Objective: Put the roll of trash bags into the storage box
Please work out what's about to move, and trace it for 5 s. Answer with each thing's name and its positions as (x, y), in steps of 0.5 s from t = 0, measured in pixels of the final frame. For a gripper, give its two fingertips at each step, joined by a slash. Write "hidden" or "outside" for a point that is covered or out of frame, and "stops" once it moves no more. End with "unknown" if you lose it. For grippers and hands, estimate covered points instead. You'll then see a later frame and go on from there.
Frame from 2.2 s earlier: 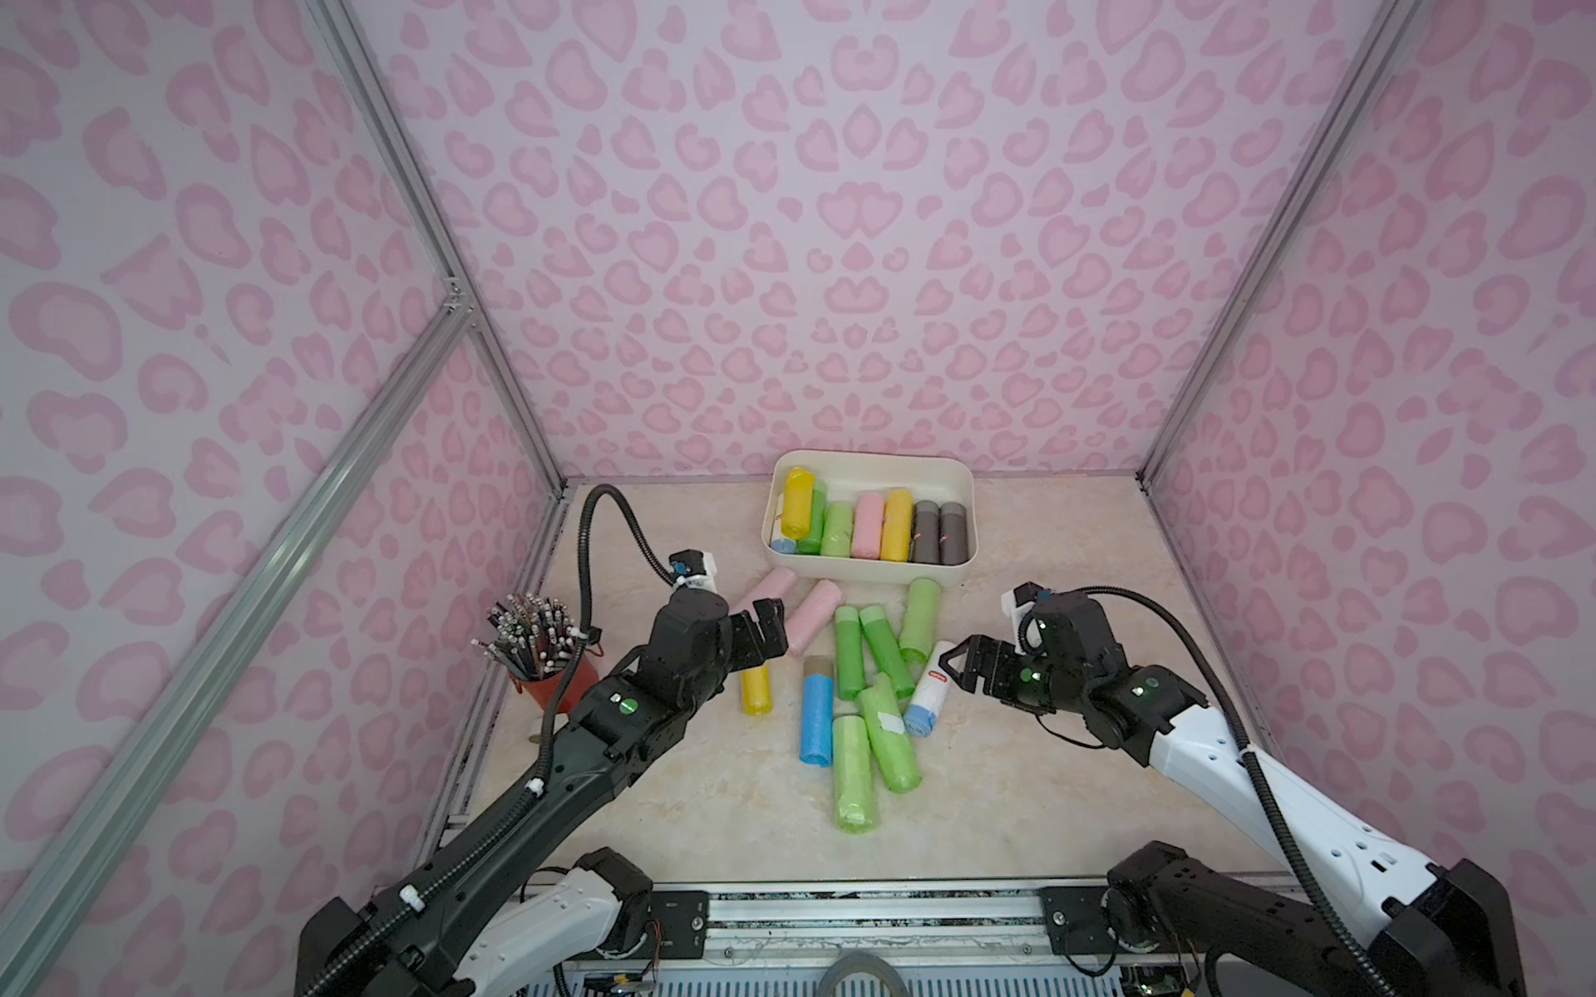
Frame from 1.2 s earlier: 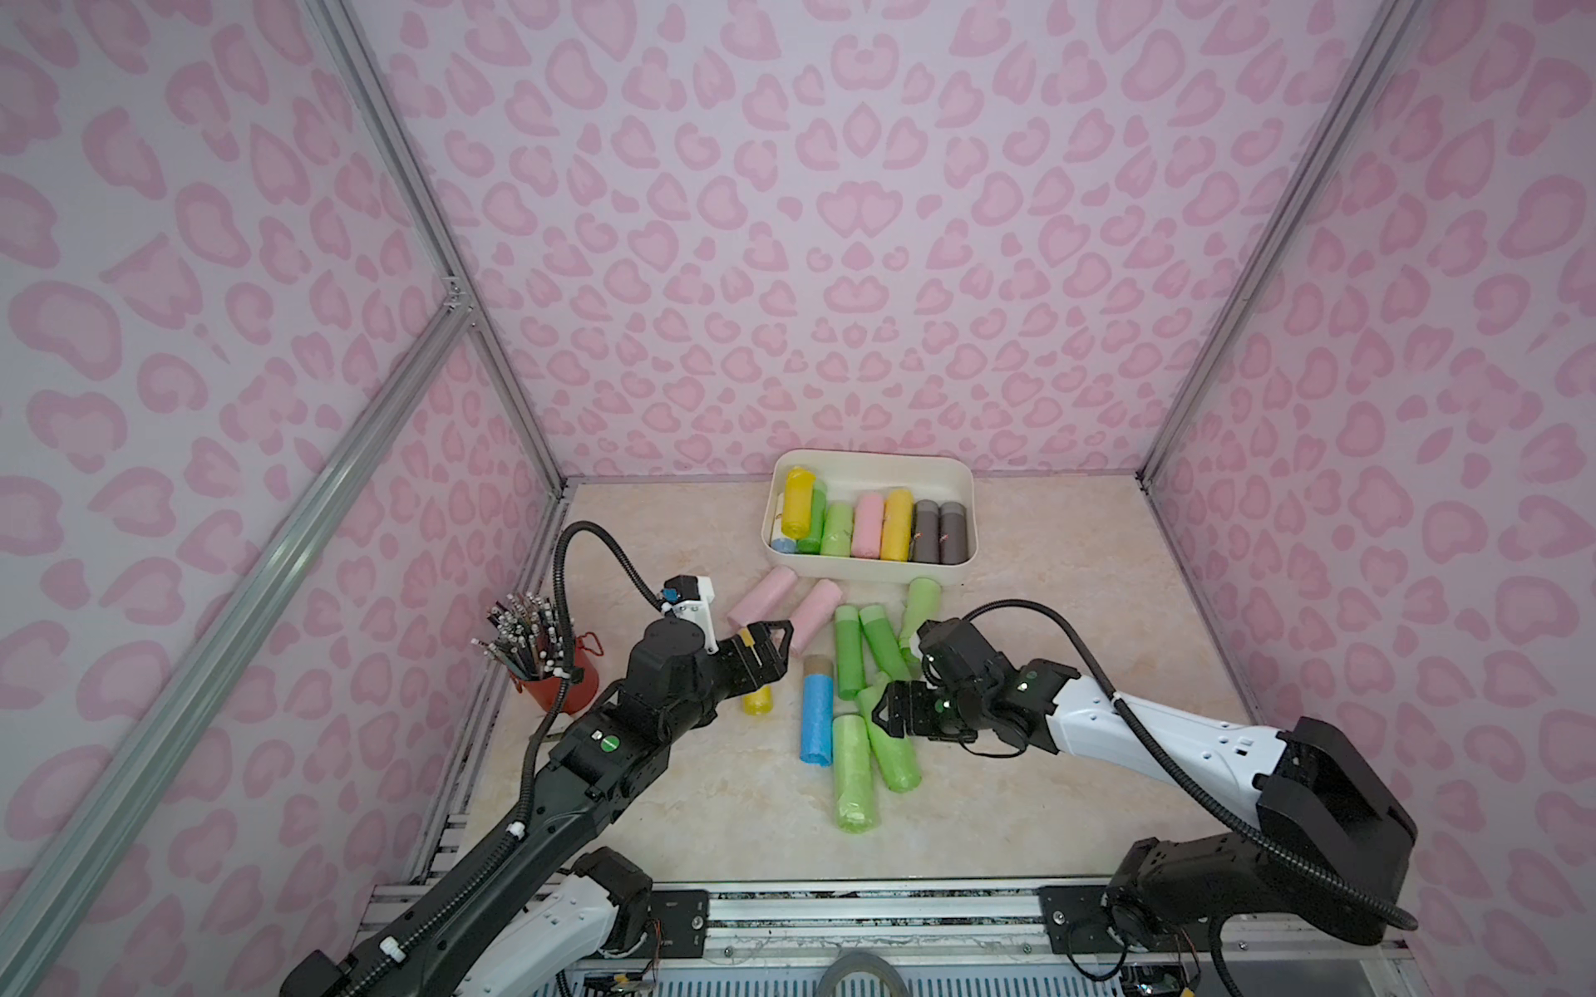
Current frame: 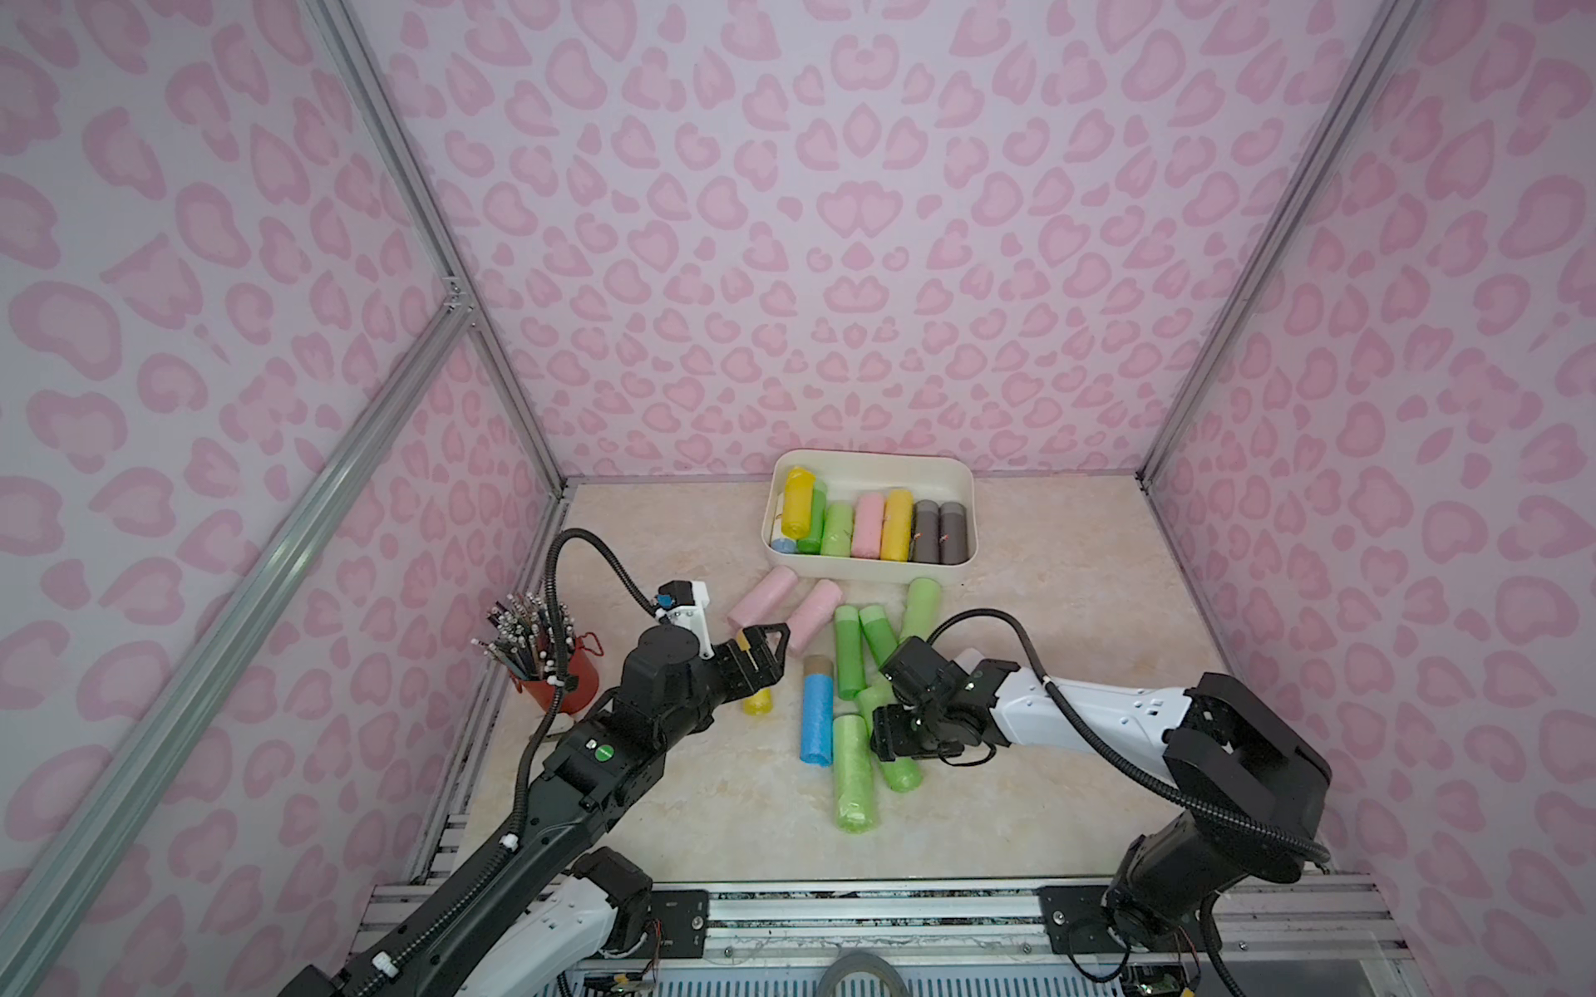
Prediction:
light green trash bag roll: (888, 738) (893, 735) (890, 723) (885, 708) (888, 668) (903, 583) (945, 533) (944, 526) stops
left gripper: (788, 628)/(781, 673) (786, 628)/(778, 675) (786, 633)/(778, 678) (783, 636)/(778, 680) (790, 624)/(785, 671) (808, 616)/(798, 663) (813, 603)/(806, 648) (830, 595)/(822, 638) (847, 586)/(839, 629) (858, 606)/(852, 651) (888, 649)/(883, 697)
right gripper: (875, 715)/(880, 755) (880, 715)/(883, 755) (880, 705)/(880, 745) (878, 688)/(875, 728) (880, 648)/(875, 683) (893, 566)/(888, 598) (940, 503)/(930, 536) (939, 489)/(930, 523) (938, 475)/(930, 509) (970, 528)/(964, 565) (1005, 592)/(1005, 627)

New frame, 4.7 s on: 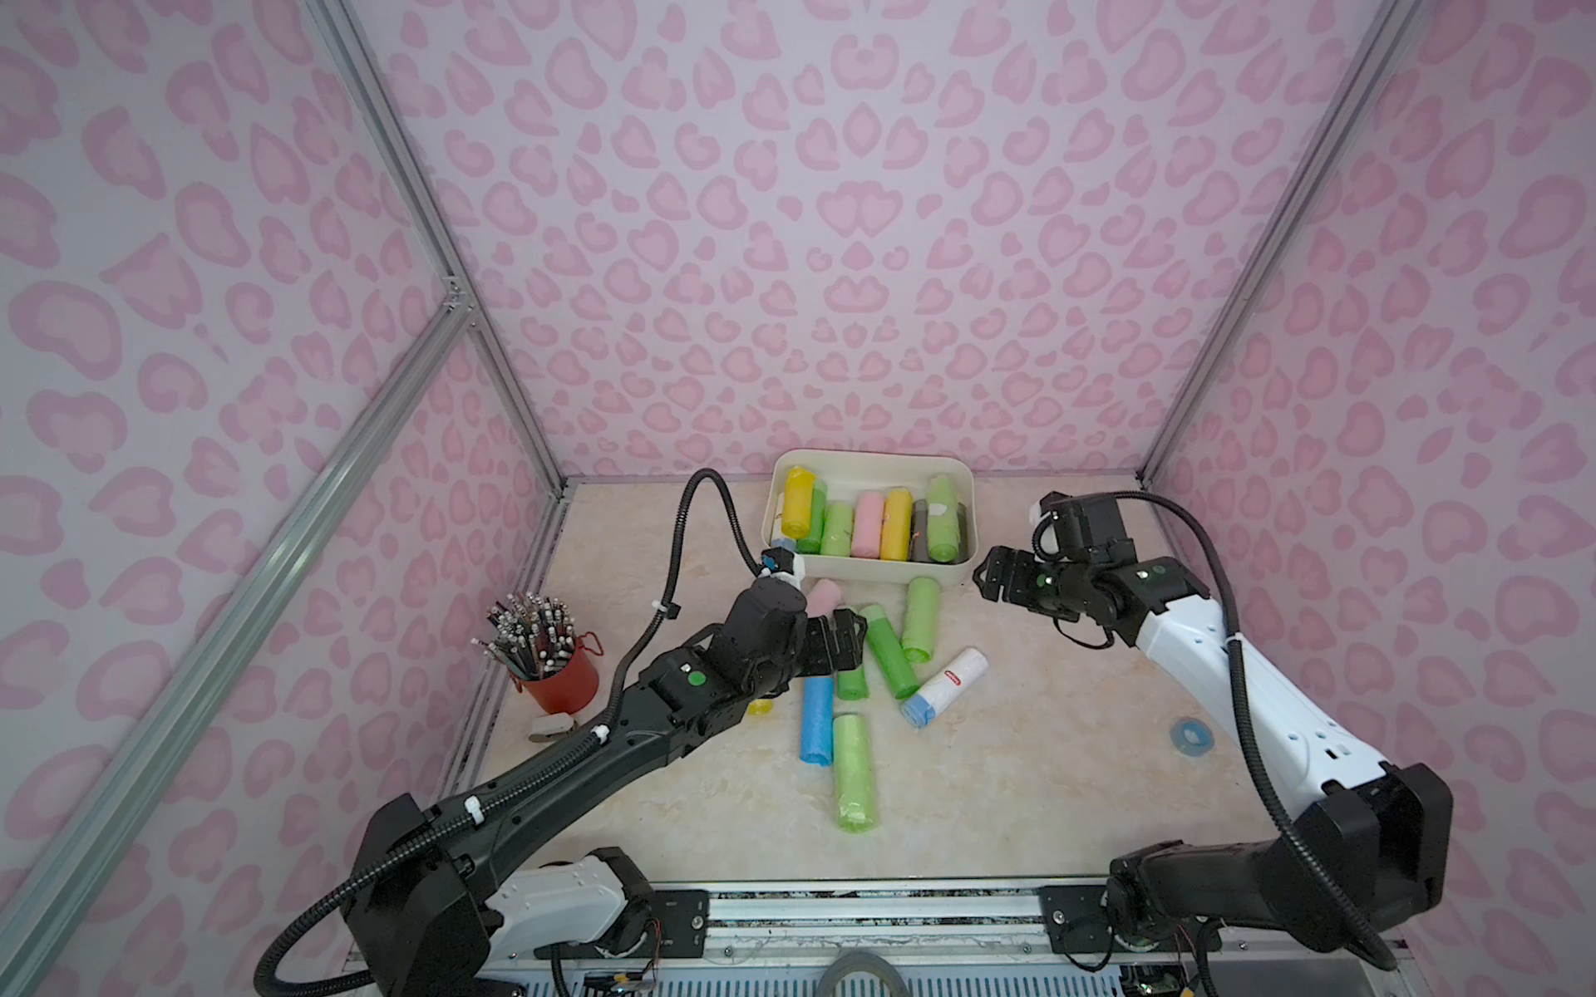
light green trash bag roll: (853, 773) (853, 773) (853, 773) (853, 773) (853, 773) (853, 772) (855, 765) (854, 735) (860, 701) (870, 680) (875, 616)
left gripper: (863, 616)/(858, 663) (889, 666)/(885, 712) (884, 703)/(885, 748) (893, 722)/(882, 769) (904, 734)/(877, 784) (912, 741)/(874, 787) (918, 737)/(879, 779) (907, 704)/(874, 747) (905, 667)/(881, 712) (905, 648)/(885, 693) (898, 581)/(888, 623)
right gripper: (985, 556)/(980, 593) (1006, 607)/(1009, 642) (1001, 641)/(1014, 676) (997, 651)/(1012, 685) (995, 653)/(1010, 687) (994, 651)/(1010, 685) (991, 652)/(1009, 686) (984, 655)/(1004, 689) (976, 653)/(1002, 685) (967, 651)/(997, 680) (965, 623)/(995, 656)

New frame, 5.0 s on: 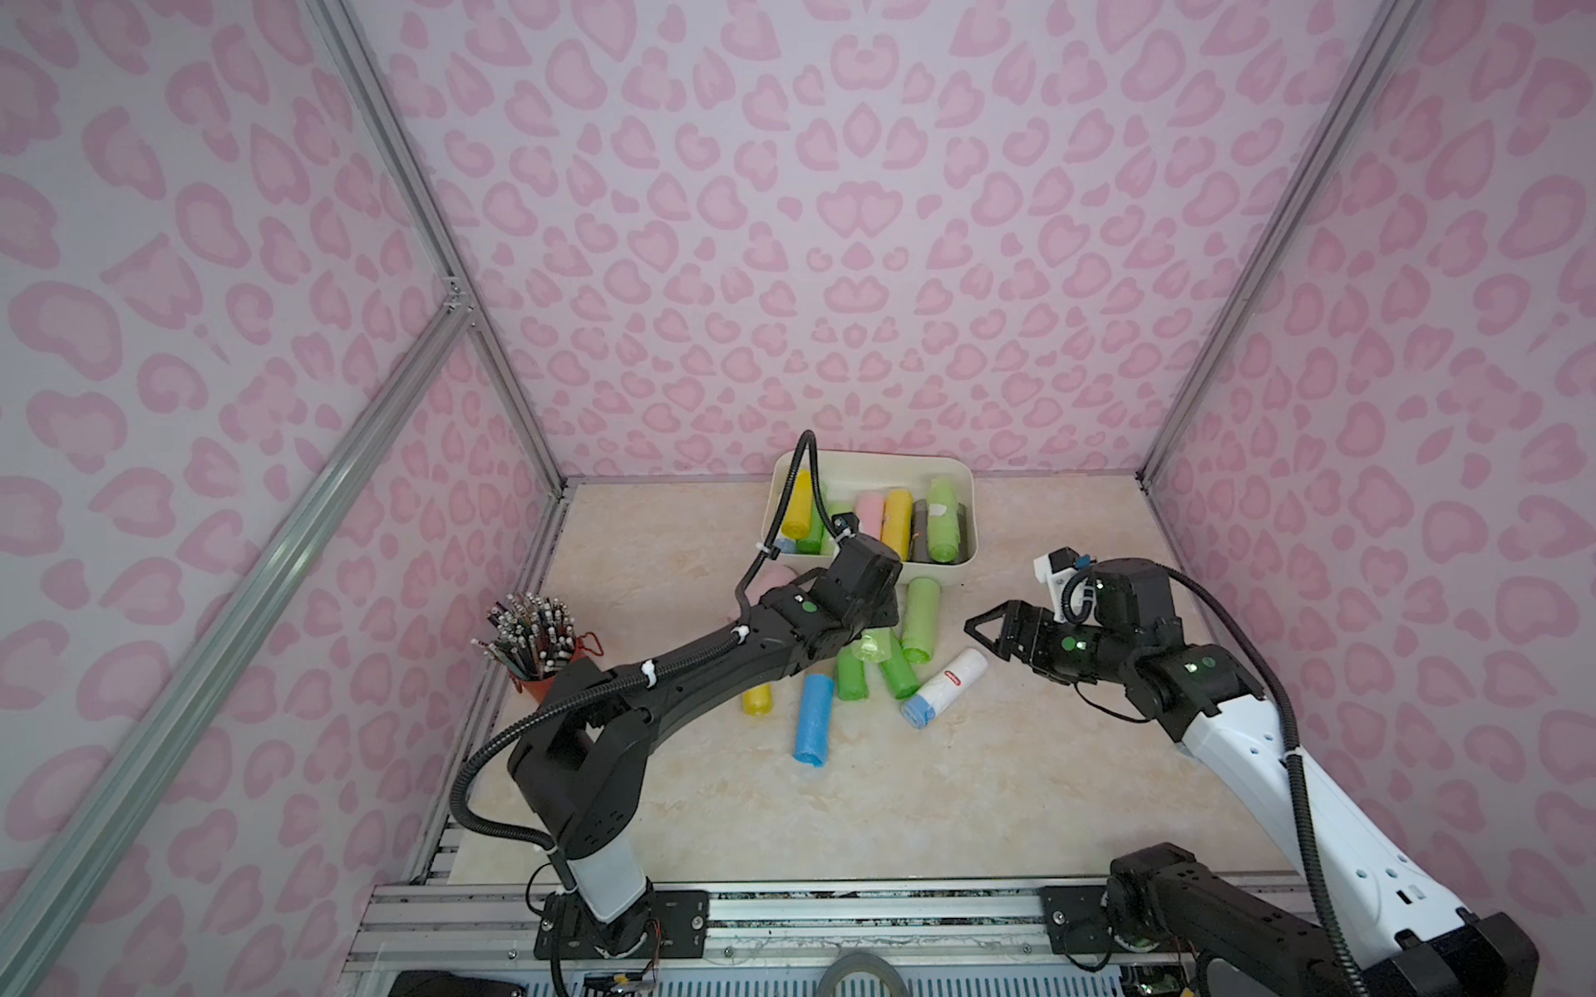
light green trash bag roll: (875, 616) (899, 536) (915, 519) stops
left gripper: (898, 581)/(888, 623) (913, 505)/(907, 543) (934, 486)/(931, 523) (930, 497)/(925, 532) (939, 500)/(934, 538) (937, 507)/(933, 549) (902, 498)/(900, 548) (855, 530)/(856, 579) (832, 546)/(834, 593) stops
right gripper: (965, 623)/(995, 656) (973, 616)/(1002, 649) (984, 619)/(1008, 652) (989, 627)/(1012, 661) (986, 644)/(1009, 675) (974, 660)/(999, 690) (960, 665)/(984, 695) (947, 667)/(969, 694) (926, 673)/(948, 700) (917, 679)/(940, 704) (932, 669)/(943, 698)

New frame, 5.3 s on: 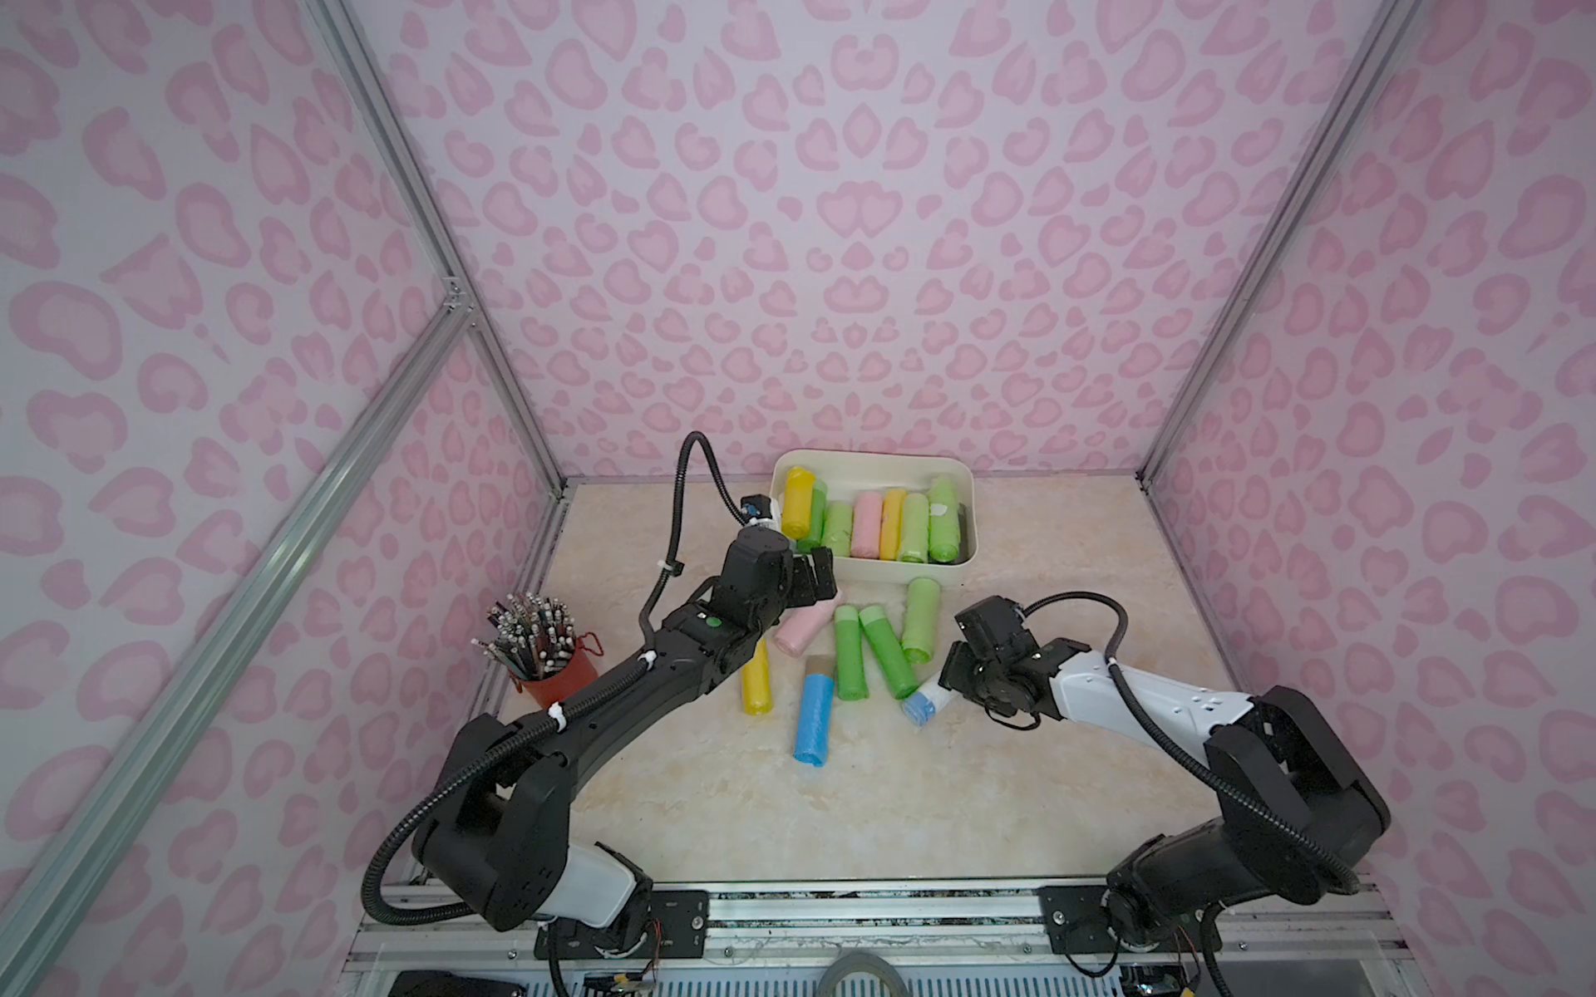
white roll with blue end: (945, 685) (943, 690) (940, 695) (939, 651) (938, 606) (922, 550) (900, 516) (884, 513) stops
left gripper: (830, 548)/(833, 596) (830, 551)/(833, 596) (830, 553)/(833, 598) (820, 567)/(823, 613) (810, 581)/(813, 628) (809, 583)/(811, 630) (808, 583)/(810, 631) (806, 583)/(809, 631) (802, 584)/(807, 632) (795, 588)/(801, 638) (810, 613)/(810, 663)
right gripper: (950, 653)/(943, 688) (935, 661)/(928, 695) (938, 661)/(930, 698) (939, 617)/(931, 653) (940, 573)/(933, 608) (922, 518)/(915, 551) (902, 483)/(894, 515) (885, 471)/(878, 503) (886, 470)/(882, 506) (928, 503)/(925, 546) (960, 576)/(963, 616)

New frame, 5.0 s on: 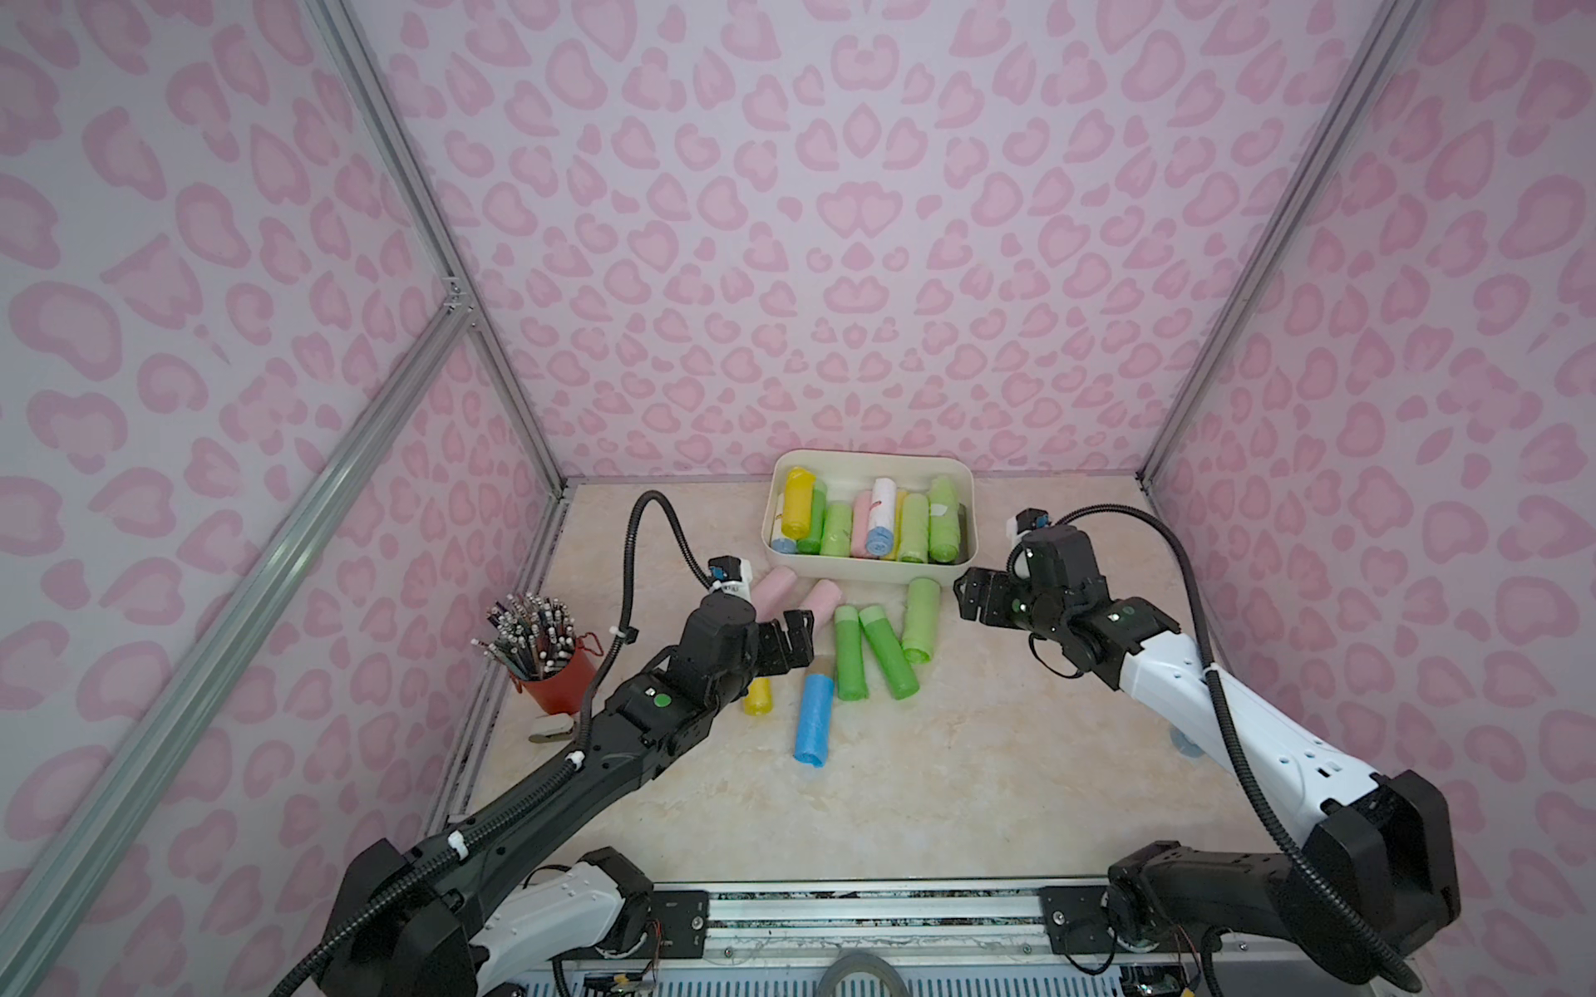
blue trash bag roll: (813, 713) (813, 713) (813, 713) (813, 713) (813, 713) (820, 705) (827, 691) (833, 656) (840, 618) (845, 584) (843, 563)
left gripper: (810, 613)/(810, 663) (840, 656)/(840, 705) (853, 683)/(853, 730) (855, 695)/(853, 743) (848, 705)/(843, 753) (852, 693)/(846, 740) (853, 675)/(846, 723) (848, 640)/(846, 686) (855, 606)/(853, 651) (860, 574)/(858, 619) (856, 553)/(856, 598)
right gripper: (960, 576)/(963, 616) (958, 596)/(965, 633) (955, 583)/(967, 621) (960, 593)/(973, 631) (958, 598)/(970, 638) (955, 604)/(969, 641) (953, 610)/(968, 644) stops

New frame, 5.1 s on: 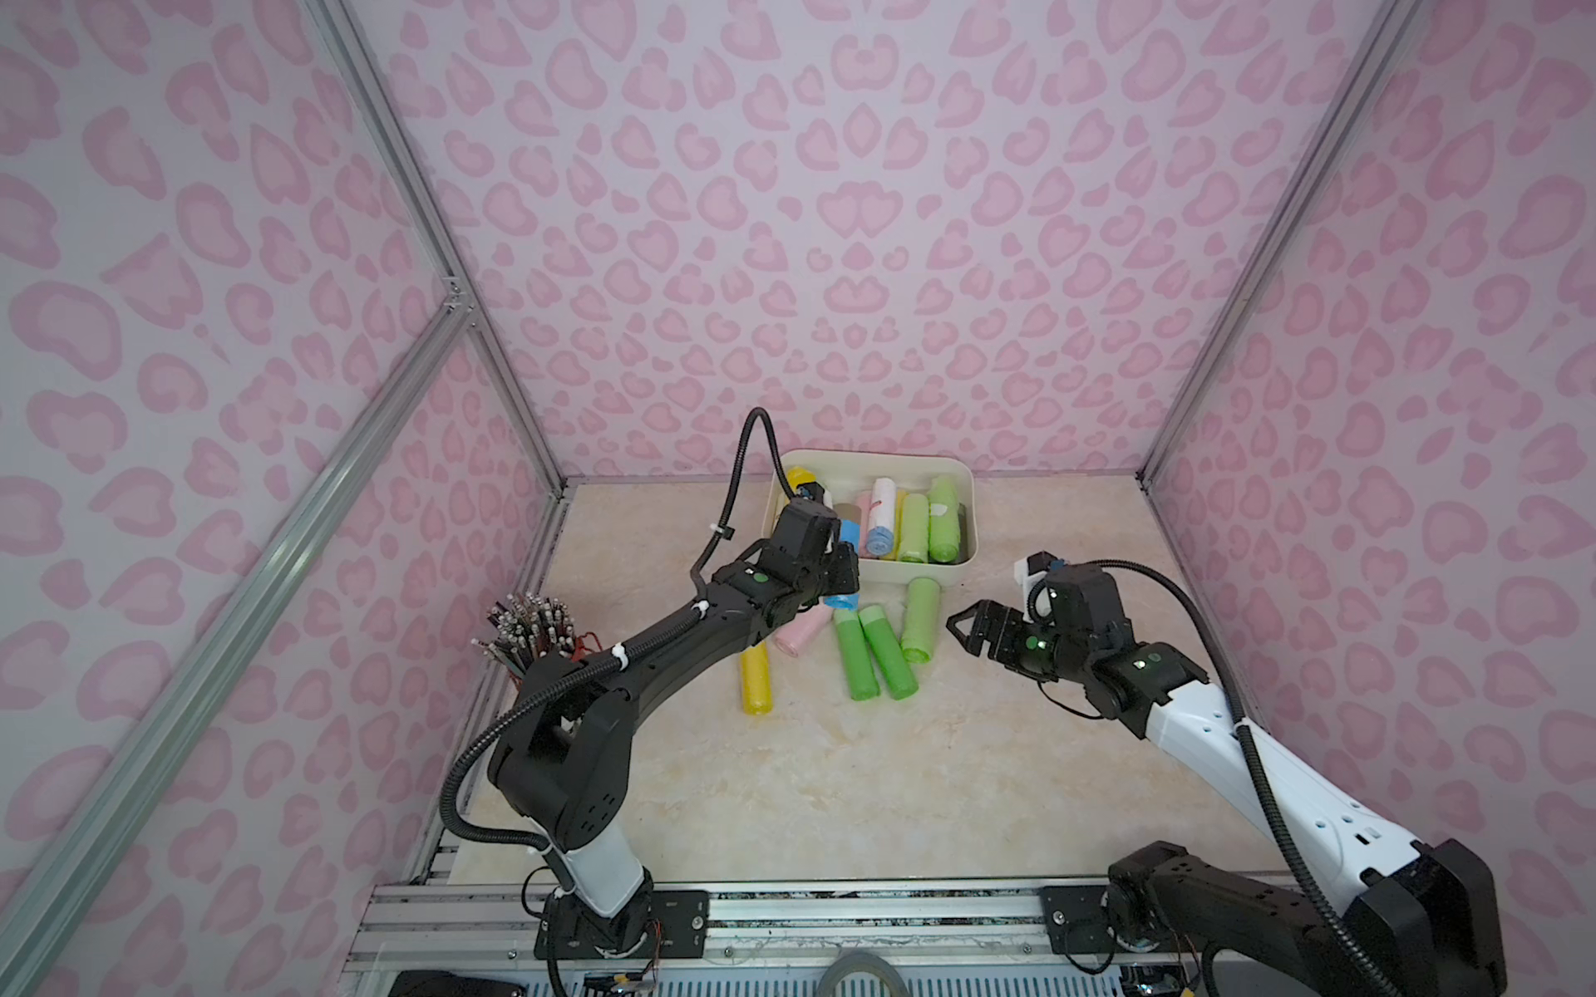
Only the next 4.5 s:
blue trash bag roll: (843, 558) (853, 536) (853, 528) stops
left gripper: (855, 548)/(855, 593) (868, 526)/(865, 568) (870, 518)/(868, 561) (875, 519)/(872, 558) (868, 520)/(866, 560) (872, 508)/(873, 547) (871, 500)/(873, 537) (879, 492)/(879, 532) (875, 481)/(875, 523) (833, 518)/(838, 563)

